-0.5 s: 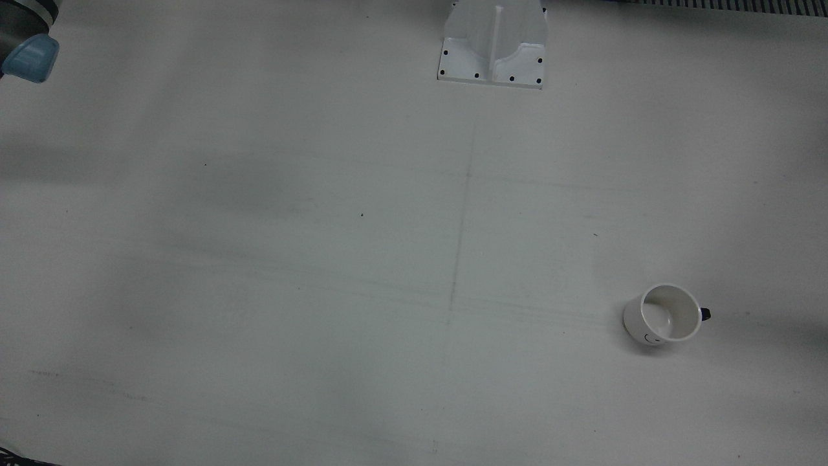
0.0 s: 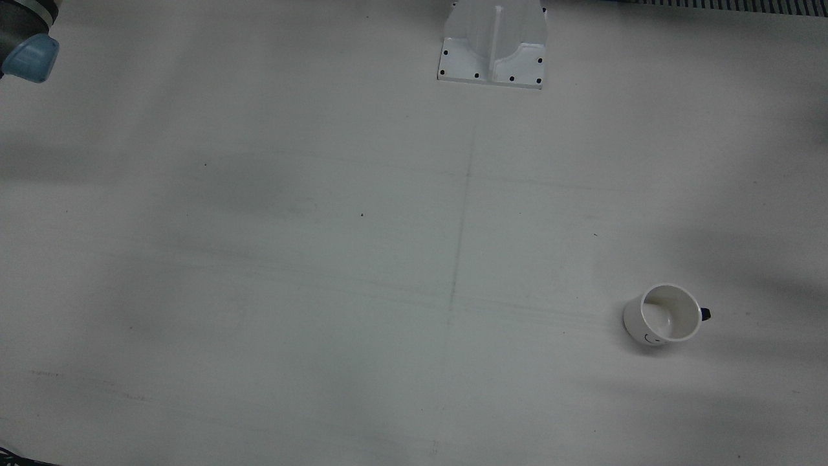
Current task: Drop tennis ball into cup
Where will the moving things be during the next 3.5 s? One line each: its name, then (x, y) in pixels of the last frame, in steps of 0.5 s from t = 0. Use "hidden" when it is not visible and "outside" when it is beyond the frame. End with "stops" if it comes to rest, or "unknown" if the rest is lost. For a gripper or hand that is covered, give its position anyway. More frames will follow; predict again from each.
yellow tennis ball: hidden hidden (736, 276) (715, 291) (685, 310) (665, 318) stops

